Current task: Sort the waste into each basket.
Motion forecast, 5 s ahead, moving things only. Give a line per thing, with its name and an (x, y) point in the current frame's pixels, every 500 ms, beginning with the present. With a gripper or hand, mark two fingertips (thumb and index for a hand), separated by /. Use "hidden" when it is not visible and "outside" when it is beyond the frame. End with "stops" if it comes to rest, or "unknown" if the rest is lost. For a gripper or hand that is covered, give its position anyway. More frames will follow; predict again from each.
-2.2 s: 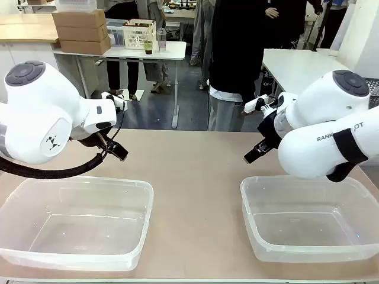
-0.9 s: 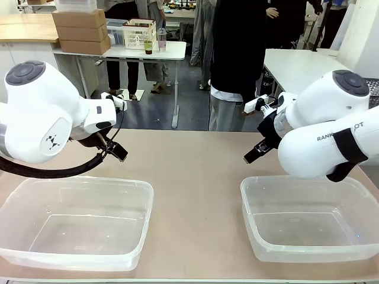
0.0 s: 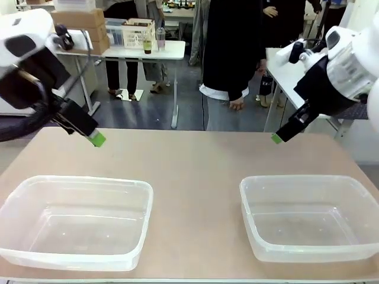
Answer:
dark gray perforated basket: (360, 101) (360, 101) (337, 115) (314, 132) (304, 143) stops
crushed red can: hidden (359, 95) (343, 110) (326, 132) (318, 147) stops
crushed black Pepsi can: hidden hidden (320, 111) (314, 120) (306, 133) (307, 134) hidden hidden hidden hidden hidden
dented red cola can: hidden (349, 95) (323, 106) (298, 122) (289, 135) (289, 135) (286, 132) (286, 135) (286, 137) stops
clear bottle with blue cap: hidden hidden (314, 125) (308, 134) (300, 147) (299, 147) (293, 144) stops
crumpled clear plastic cup: hidden hidden (340, 124) (330, 136) (316, 151) (317, 150) (316, 146) (316, 151) stops
hand on the left: (243, 105)/(239, 109) (210, 114)/(207, 119) (202, 119)/(200, 126) (205, 121)/(203, 128) (220, 119)/(219, 125) (289, 104)/(293, 110) (298, 116)/(295, 126) (305, 127)/(304, 137) outside outside outside
hand on the right: (261, 70)/(264, 75) outside (324, 98)/(330, 98) (322, 103)/(333, 110) (315, 112)/(332, 128) (297, 123)/(320, 137) (302, 136)/(325, 145) (305, 131)/(315, 142) outside outside outside
robot's left gripper: (100, 143)/(76, 130) (89, 114)/(77, 116) (29, 59)/(48, 94) (31, 62)/(48, 98) (34, 83)/(42, 114) outside outside outside (8, 179)/outside (5, 194)/outside (7, 188)/outside
robot's right gripper: (296, 120)/(275, 138) (294, 107)/(275, 109) (331, 85)/(335, 54) (327, 88)/(330, 57) (307, 94)/(299, 66) (199, 136)/(167, 117) (188, 153)/(154, 139) (177, 166)/(140, 150) (172, 216)/(135, 204) (167, 217)/(131, 205) (167, 218)/(130, 206)

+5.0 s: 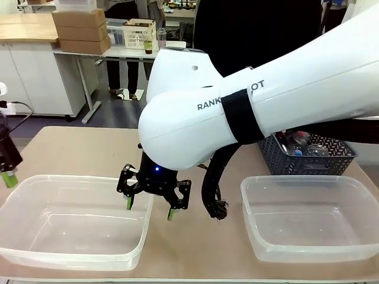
clear plastic bin: (74, 221) (74, 221) (74, 221) (73, 220) (72, 219) (70, 217) (77, 205) (87, 184) (104, 179) (146, 180) (188, 181)
crushed red can: (317, 149) (313, 146) (309, 144) (309, 146) (309, 148) (310, 150) (310, 150) (313, 151) (317, 153) hidden hidden
crushed black Pepsi can: hidden hidden hidden hidden hidden (304, 137) (304, 135) (307, 128) hidden hidden hidden
hand on the left: outside outside (284, 127)/(277, 131) (286, 128)/(280, 133) (287, 128)/(285, 134) (289, 129)/(290, 135) (293, 128)/(291, 138) (307, 134)/(300, 144) (316, 144)/(309, 153) outside outside
hand on the right: outside outside (300, 141)/(330, 152) (302, 138)/(326, 147) (305, 133)/(320, 140) (307, 128)/(314, 134) (303, 129)/(318, 143) (296, 119)/(310, 129) (291, 113)/(301, 123) outside outside
robot's left gripper: (7, 188)/outside (24, 195)/outside (31, 211)/outside (20, 208)/(12, 208) (21, 204)/(11, 203) (17, 204)/(15, 204) (18, 199)/(16, 200) (16, 176)/(14, 176) (18, 180)/(15, 181) (71, 172)/(69, 173) (130, 171)/(127, 171)
robot's right gripper: (167, 218)/(130, 206) (164, 223)/(128, 211) (154, 227)/(129, 220) (148, 230)/(132, 226) (141, 229)/(138, 228) (142, 229)/(138, 228) (153, 218)/(150, 218) (186, 169)/(181, 169) (184, 169)/(180, 169) (231, 168)/(227, 168) (281, 183)/(276, 183)

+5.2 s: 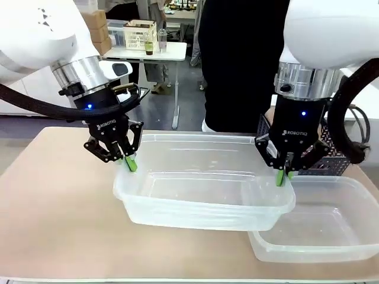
crushed red can: hidden hidden hidden (221, 93) (190, 156) (168, 190) (166, 190) (162, 191) stops
crushed black Pepsi can: hidden hidden hidden hidden hidden hidden (220, 89) (209, 142) (199, 181) stops
hand on the left: outside (276, 118)/(272, 127) (272, 112)/(269, 121) (224, 80)/(226, 107) (219, 119)/(207, 128) (263, 105)/(262, 115) (229, 86)/(226, 107) (217, 96)/(211, 115) (243, 94)/(246, 112) (230, 120)/(222, 133) (211, 136)/(195, 143)
hand on the right: outside (317, 127)/(326, 143) outside outside outside outside (317, 133)/(327, 154) outside outside outside outside

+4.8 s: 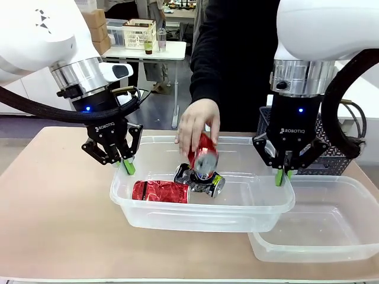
clear plastic bin: (203, 183) (203, 183) (203, 183) (194, 168) (182, 148) (178, 141) (179, 142) (180, 142) stops
crushed red can: (160, 192) (161, 193) (161, 193) (156, 177) (149, 157) (147, 150) (149, 151) (150, 151) stops
crushed black Pepsi can: (200, 180) (201, 181) (202, 181) (197, 167) (187, 149) (181, 141) (182, 142) (183, 143) stops
dented red cola can: (203, 154) (202, 161) (201, 168) (193, 157) (182, 140) (178, 134) (179, 135) (180, 135) stops
hand on the left: (214, 144)/(194, 151) (206, 123)/(195, 132) (197, 103)/(197, 114) (167, 95)/(177, 117) (139, 99)/(155, 128) (136, 106)/(154, 129) (137, 107)/(157, 130) (138, 108)/(160, 130) (140, 108)/(162, 130) stops
hand on the right: outside outside (268, 92)/(278, 105) (254, 93)/(256, 113) (236, 99)/(226, 125) (230, 107)/(216, 131) stops
robot's left gripper: (131, 173)/(129, 174) (131, 173)/(129, 174) (131, 173)/(129, 174) (129, 172)/(127, 173) (122, 137)/(119, 138) (122, 137)/(120, 137) (122, 136)/(120, 136) (126, 134)/(115, 137) (133, 113)/(105, 121) (129, 118)/(98, 126) (130, 118)/(98, 126)
robot's right gripper: (284, 185)/(279, 184) (284, 185)/(279, 184) (284, 185)/(279, 184) (280, 181)/(276, 180) (248, 144)/(244, 144) (240, 140)/(237, 140) (241, 138)/(238, 138) (251, 134)/(226, 133) (256, 113)/(225, 107) (266, 122)/(234, 114) (266, 122)/(234, 114)

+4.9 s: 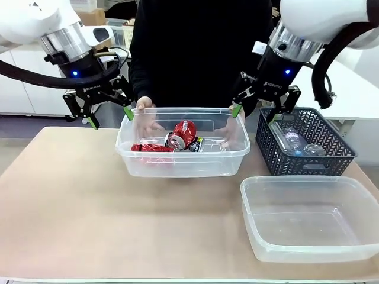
clear plastic bin: (183, 141) (181, 142) (181, 137) (170, 125) (134, 113) (82, 116) (54, 143) stops
crushed red can: (153, 150) (151, 151) (152, 147) (146, 132) (124, 111) (89, 107) (67, 130) stops
crushed black Pepsi can: (186, 143) (184, 143) (184, 138) (174, 126) (143, 114) (96, 120) (71, 151) stops
dented red cola can: (182, 135) (180, 135) (180, 131) (170, 119) (142, 105) (97, 110) (61, 139) stops
clear bottle with blue cap: (293, 141) (293, 141) (293, 141) (293, 141) (293, 141) (293, 141) (293, 141) (293, 141) (293, 141) (295, 141) (306, 140)
crumpled clear plastic cup: (314, 151) (314, 151) (314, 151) (314, 151) (314, 151) (314, 151) (314, 151) (314, 151) (314, 151) (312, 149) (304, 139)
hand on the left: (140, 107)/(164, 129) (139, 108)/(162, 129) (139, 106)/(162, 126) (133, 100)/(148, 115) (109, 92)/(109, 99) (77, 94)/(71, 98) (84, 120)/(81, 127) (143, 126)/(138, 130) outside outside (301, 120)/(294, 132)
hand on the right: (233, 108)/(216, 131) (230, 108)/(213, 131) (229, 104)/(212, 127) (216, 98)/(202, 123) (187, 96)/(176, 127) (167, 96)/(158, 122) outside outside outside (298, 139)/(305, 140) (303, 122)/(322, 141)
robot's left gripper: (130, 119)/(98, 127) (130, 118)/(98, 126) (130, 118)/(97, 125) (190, 136)/(143, 148) (267, 183)/(222, 190) (268, 180)/(223, 186) (271, 218)/(231, 214) (271, 222)/(232, 218) (274, 218)/(236, 216) (264, 223)/(248, 222) (257, 222)/(252, 222)
robot's right gripper: (266, 123)/(234, 115) (265, 121)/(234, 113) (272, 121)/(240, 113) outside/(348, 156) outside outside outside/(371, 184) outside/(362, 189) outside/(355, 207) outside/(353, 210) (373, 214)/(364, 212)

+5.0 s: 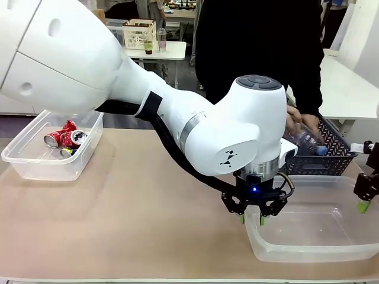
clear plastic bin: (313, 218) (317, 215) (313, 213) (289, 197) (225, 168) (191, 163) (196, 161) stops
clear bottle with blue cap: (306, 140) (305, 142) (301, 143) (296, 145) hidden (294, 145) (295, 145) (297, 147) (272, 107) (204, 100) (192, 127)
crumpled clear plastic cup: (304, 139) (303, 132) (313, 135) (312, 149) hidden (321, 147) (324, 149) (322, 150) (324, 148) (320, 138) (309, 125)
hand on the left: (301, 120)/(294, 132) (296, 119)/(289, 127) (303, 138)/(287, 143) (301, 146)/(288, 151) outside (302, 120)/(297, 126) (309, 130)/(302, 139) (326, 147)/(320, 153) (278, 95)/(274, 114) (198, 82)/(201, 104) (164, 101)/(182, 115)
hand on the right: (303, 122)/(322, 141) (303, 120)/(320, 132) (298, 122)/(322, 132) (293, 120)/(303, 135) (296, 113)/(303, 125) (307, 126)/(312, 134) outside outside outside (305, 118)/(322, 125) (311, 105)/(326, 117)
robot's left gripper: (257, 222)/(252, 222) (255, 222)/(253, 222) (251, 221)/(249, 221) (213, 203)/(211, 203) (137, 176)/(134, 177) (117, 170)/(114, 171) (128, 167)/(126, 167) stops
robot's right gripper: (373, 214)/(364, 212) (370, 214)/(363, 213) (365, 213)/(364, 213) (354, 194)/(353, 194) (279, 158)/(278, 158) (256, 160)/(255, 160) stops

